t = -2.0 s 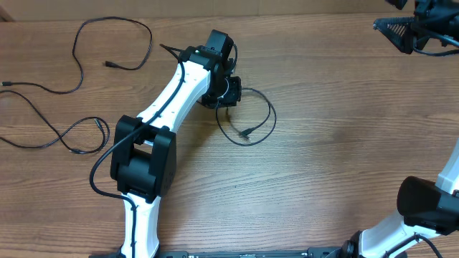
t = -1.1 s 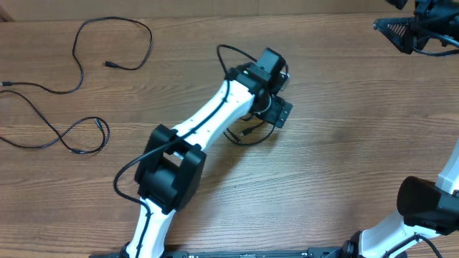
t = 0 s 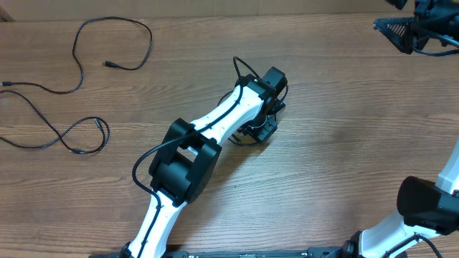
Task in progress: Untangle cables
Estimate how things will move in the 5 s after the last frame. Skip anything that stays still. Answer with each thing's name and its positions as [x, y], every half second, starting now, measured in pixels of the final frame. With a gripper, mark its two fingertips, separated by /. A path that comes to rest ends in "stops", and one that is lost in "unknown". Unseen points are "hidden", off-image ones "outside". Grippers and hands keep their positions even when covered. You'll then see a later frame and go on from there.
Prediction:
black USB cable: [246, 120] [246, 120] [247, 122] [250, 124] [248, 125] [247, 124] [245, 124] [240, 123] [230, 114] [207, 112] [183, 124]
robot's left gripper: [249, 128]/[264, 140] [254, 136]/[255, 137] [251, 142]/[251, 142] [257, 140]/[275, 150] [263, 121]/[282, 132] [262, 127]/[280, 137] [263, 134]/[267, 137] [257, 144]/[257, 144] [234, 95]/[234, 95] [157, 71]/[158, 70] [99, 86]/[99, 86]

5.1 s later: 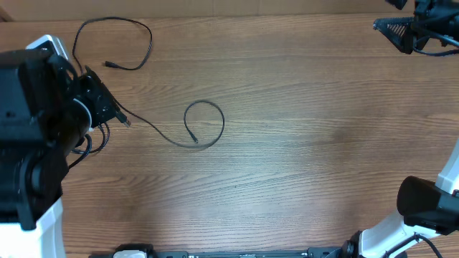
black USB cable: [182, 127] [184, 130] [184, 125] [193, 124] [203, 126] [208, 130] [207, 133] [207, 133] [207, 133] [207, 132] [205, 127]
robot's left gripper: [101, 88]/[101, 88] [102, 95]/[102, 95] [162, 88]/[163, 88] [202, 82]/[202, 82] [243, 109]/[243, 109] [240, 129]/[241, 129] [226, 156]/[226, 156] [187, 132]/[212, 134] [171, 105]/[198, 107] [179, 103]/[196, 109] [187, 111]/[187, 111]

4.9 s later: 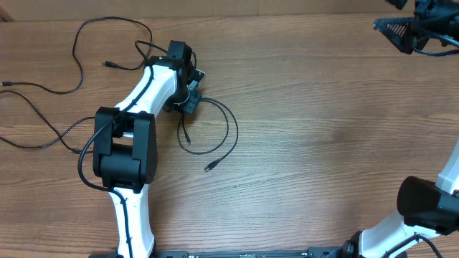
black USB cable: [208, 130] [191, 118] [174, 106] [127, 128] [92, 157] [82, 170] [77, 181] stops
robot's left gripper: [187, 109]/[187, 109] [183, 103]/[184, 103] [151, 60]/[151, 60] [61, 63]/[61, 63] outside outside outside [1, 188]/[9, 170] [3, 172]/[17, 140] [92, 135]/[117, 112] [133, 147]/[159, 131]

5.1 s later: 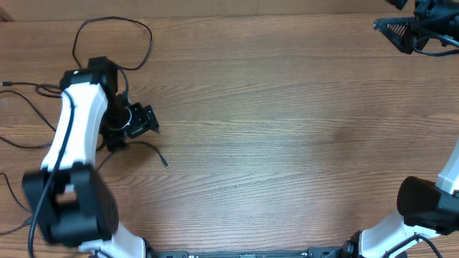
black USB cable: [75, 183] [75, 183] [75, 183] [75, 183] [75, 184] [70, 182] [57, 182] [76, 180] stops
robot's left gripper: [130, 148]/[158, 132] [126, 157]/[155, 137] [138, 166]/[161, 149] [146, 164]/[167, 153] [157, 160]/[157, 160] [142, 147]/[142, 147] [111, 130]/[111, 130] [64, 127]/[64, 127] [78, 140]/[91, 113] [135, 136]/[169, 122] [140, 144]/[165, 133]

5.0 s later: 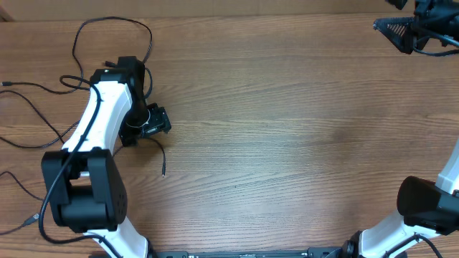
black USB cable: [76, 180] [76, 180] [76, 180] [72, 176] [69, 172] [65, 169] [62, 169] [59, 170] stops
robot's left gripper: [140, 144]/[165, 133] [151, 154]/[173, 147] [161, 155]/[172, 152] [166, 157]/[166, 157] [164, 122]/[164, 122] [117, 117]/[117, 117] [52, 161]/[52, 161] [32, 205]/[32, 205] [27, 189]/[30, 168] [32, 168]/[54, 145] [45, 165]/[69, 151]

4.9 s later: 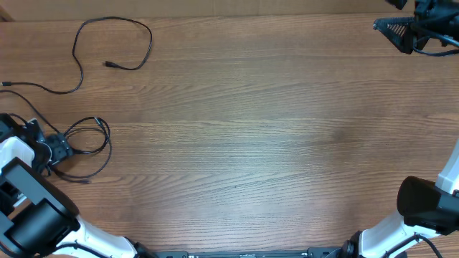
black USB cable: [57, 171] [57, 171] [56, 162] [52, 151] [51, 147] [51, 152] [48, 162] [39, 195] [28, 214] [33, 206] [34, 205]
robot's left gripper: [46, 165]/[69, 150] [48, 161]/[65, 151] [60, 155]/[60, 155] [37, 106]/[37, 106] [57, 104]/[57, 104] [46, 132]/[46, 132] [44, 150]/[44, 150] [17, 224]/[17, 223] outside outside [34, 153]/[28, 122]

